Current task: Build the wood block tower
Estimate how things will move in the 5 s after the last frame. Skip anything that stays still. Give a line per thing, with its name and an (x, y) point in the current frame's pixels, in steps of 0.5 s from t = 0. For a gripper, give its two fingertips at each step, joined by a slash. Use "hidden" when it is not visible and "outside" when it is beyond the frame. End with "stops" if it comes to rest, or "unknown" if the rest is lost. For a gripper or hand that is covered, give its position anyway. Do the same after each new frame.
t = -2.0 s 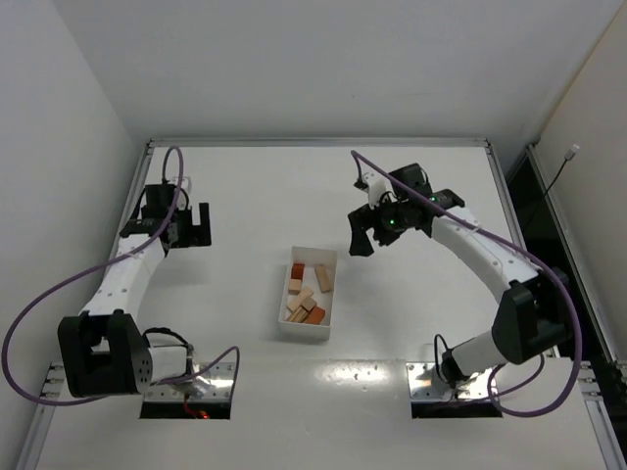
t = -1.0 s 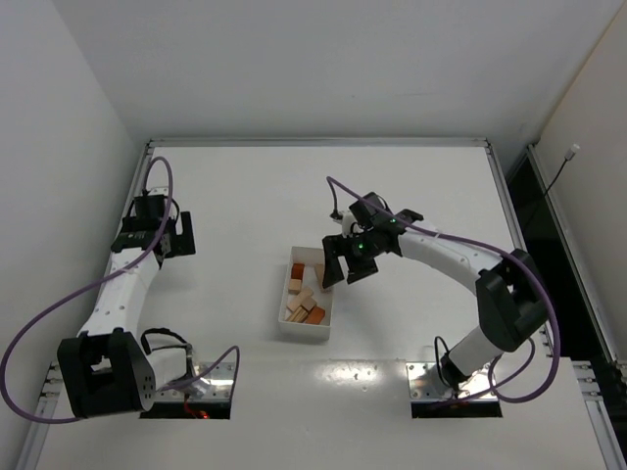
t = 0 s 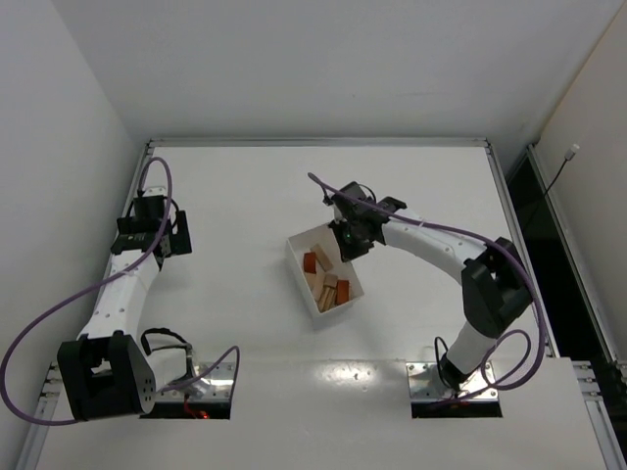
white plastic bin: (324, 271) (345, 231) (360, 248) (336, 257) (306, 255) (315, 241) (310, 225) (307, 222) (309, 227) stops
light wood plank: (318, 286) (335, 237) hidden hidden hidden hidden hidden hidden hidden hidden hidden
light wood plank: (321, 258) (333, 214) hidden hidden hidden hidden (287, 242) (285, 241) (287, 247) (287, 257) (283, 277)
plain wood cube: (310, 279) (324, 236) hidden hidden hidden hidden hidden hidden hidden hidden hidden
wood cube with ring mark: (330, 281) (345, 230) hidden hidden hidden hidden hidden hidden hidden hidden hidden
red-brown wedge block: (310, 262) (326, 229) (335, 257) (318, 272) (290, 275) (294, 260) (285, 254) (288, 288) (289, 294) stops
red-brown arch block: (342, 292) (360, 236) hidden hidden hidden (334, 245) (327, 234) (327, 232) (335, 261) (339, 274) (339, 276)
striped wood block: (327, 299) (346, 247) hidden hidden hidden hidden hidden hidden (330, 235) (332, 236) (333, 241)
robot's left gripper: (142, 252)/(179, 246) (132, 253)/(169, 245) (128, 253)/(165, 244) (125, 252)/(163, 243) (125, 253)/(163, 244) (127, 256)/(164, 247) (129, 256)/(165, 248) stops
robot's right gripper: (343, 260)/(343, 260) (357, 207)/(357, 207) (363, 233)/(363, 233) (338, 262)/(338, 262) (296, 237)/(296, 237) (313, 230)/(313, 230) (309, 215)/(309, 215) (305, 219)/(305, 219) (302, 226)/(302, 226) (311, 219)/(311, 219) (307, 223)/(307, 223)

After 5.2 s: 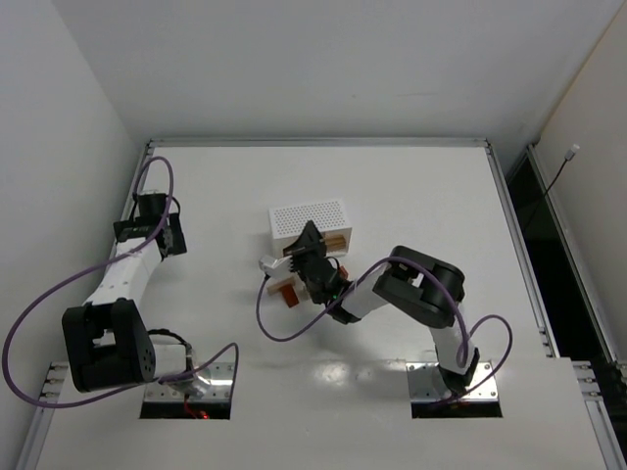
white plastic bin: (310, 229) (308, 224) (316, 194) (369, 186) (421, 195) (446, 185) (456, 185) stops
striped wood block: (333, 243) (315, 268) (304, 284) stops
robot's left gripper: (134, 258)/(170, 250) (135, 254)/(170, 247) (135, 254)/(171, 246) (174, 223)/(210, 227) (212, 203)/(244, 214) (213, 201)/(244, 211) (212, 202)/(244, 212) (242, 229)/(270, 245) (297, 251)/(314, 271) (312, 253)/(325, 269) (317, 261)/(324, 270)
robot's right gripper: (308, 222)/(308, 222) (306, 213)/(306, 213) (311, 203)/(311, 203) (390, 123)/(390, 123) (450, 198)/(450, 198) (466, 180)/(466, 180) (461, 183)/(484, 183) (434, 181)/(463, 168) (426, 213)/(455, 196) (433, 220)/(464, 205) (435, 220)/(467, 205)

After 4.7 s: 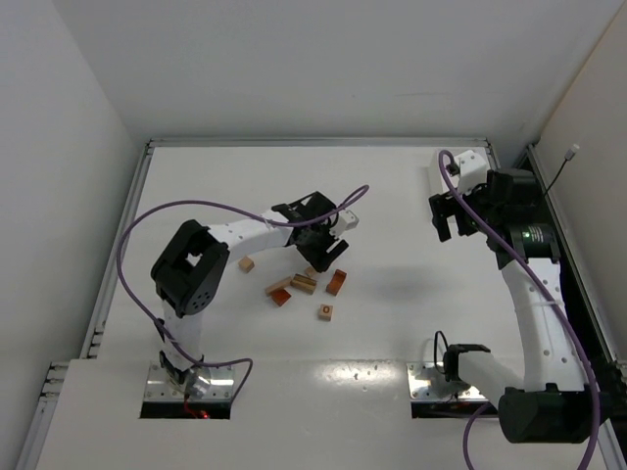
light wood plank: (317, 265) (319, 263) (322, 258) (327, 248) (330, 244) (334, 239) stops
light wood plank: (278, 286) (278, 286) (278, 286) (278, 286) (278, 286) (278, 286) (278, 286) (278, 286) (278, 286) (278, 286) (279, 272)
robot's left gripper: (315, 255)/(327, 270) (316, 262)/(323, 270) (320, 262)/(324, 266) (327, 249)/(332, 250) (330, 245)/(335, 245) (326, 238)/(352, 235) (307, 234)/(335, 238) (284, 248)/(298, 264) (273, 275)/(280, 287) stops
robot's right gripper: (434, 220)/(466, 205) (436, 220)/(468, 205) (435, 220)/(467, 206) (435, 219)/(466, 206) (434, 222)/(465, 209) (433, 224)/(464, 211) (431, 231)/(461, 219) (427, 232)/(456, 218) stops

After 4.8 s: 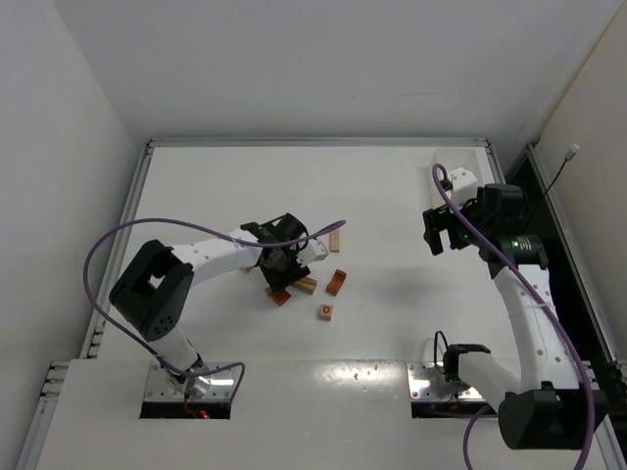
light wood plank: (278, 286) (279, 253) (283, 226) (300, 228) (317, 242) (316, 236) (320, 237) (323, 238) stops
robot's left gripper: (277, 278)/(282, 290) (276, 274)/(277, 275) (291, 233)/(292, 233) (301, 229)/(302, 229) (318, 242)/(319, 241) (317, 236)/(318, 236) (320, 237)/(321, 237) (324, 240)/(328, 238) (320, 238)/(331, 232) (304, 234)/(313, 232) (311, 238)/(319, 238)

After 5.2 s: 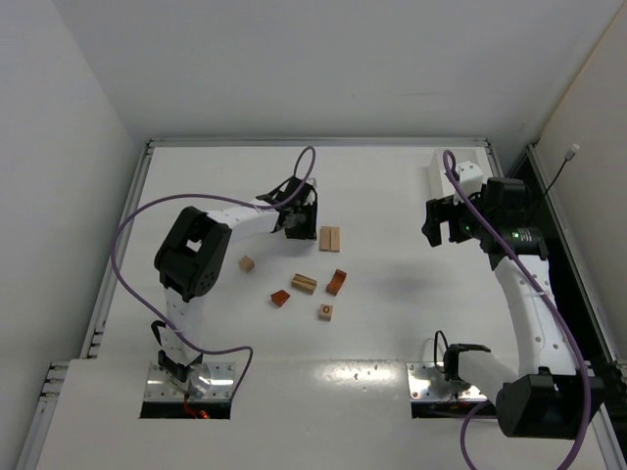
plain wood cube: (246, 264) (246, 264) (246, 264) (246, 264) (246, 264) (246, 264) (246, 264) (250, 258) (275, 243) (305, 232) (326, 229)
robot's left gripper: (310, 239)/(316, 239) (312, 241)/(318, 241) (312, 240)/(321, 241) (304, 243)/(305, 243) (288, 240)/(302, 251) (231, 254)/(249, 263) (240, 263)/(254, 270) (247, 262)/(253, 265) (272, 227)/(279, 227) (327, 233)/(334, 233) (331, 231)/(339, 231)
robot's right gripper: (424, 229)/(453, 219) (424, 228)/(453, 218) (424, 228)/(453, 218) (424, 228)/(452, 218) (399, 256)/(416, 232) (395, 259)/(411, 233) (396, 259)/(411, 233) (397, 259)/(412, 233) (397, 258)/(413, 233) (400, 257)/(417, 232) (401, 255)/(420, 231)

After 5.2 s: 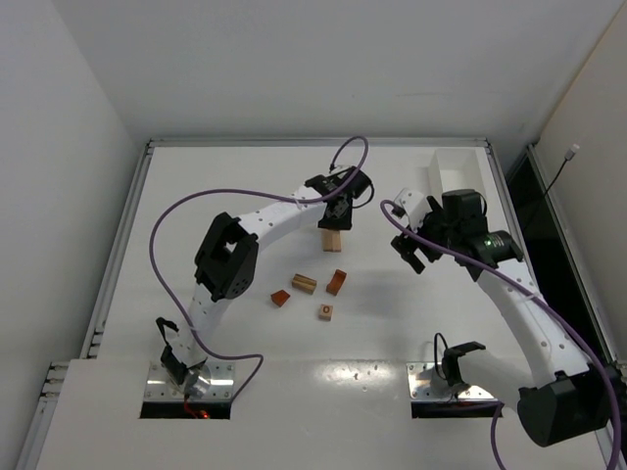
robot's left gripper: (332, 228)/(340, 229) (332, 225)/(339, 225) (329, 224)/(336, 224) (327, 229)/(334, 229) (328, 230)/(335, 230) (329, 232)/(336, 232) (320, 231)/(347, 232) (289, 191)/(319, 188) (212, 196)/(244, 188) (207, 198)/(239, 188) (207, 198)/(239, 188)
robot's right gripper: (402, 255)/(421, 231) (403, 258)/(422, 234) (402, 256)/(421, 232) (401, 254)/(421, 230) (401, 254)/(421, 230) (401, 254)/(421, 230) (401, 257)/(421, 233) (397, 248)/(408, 241) (365, 229)/(367, 229) (355, 232)/(355, 232) (350, 233)/(350, 233)

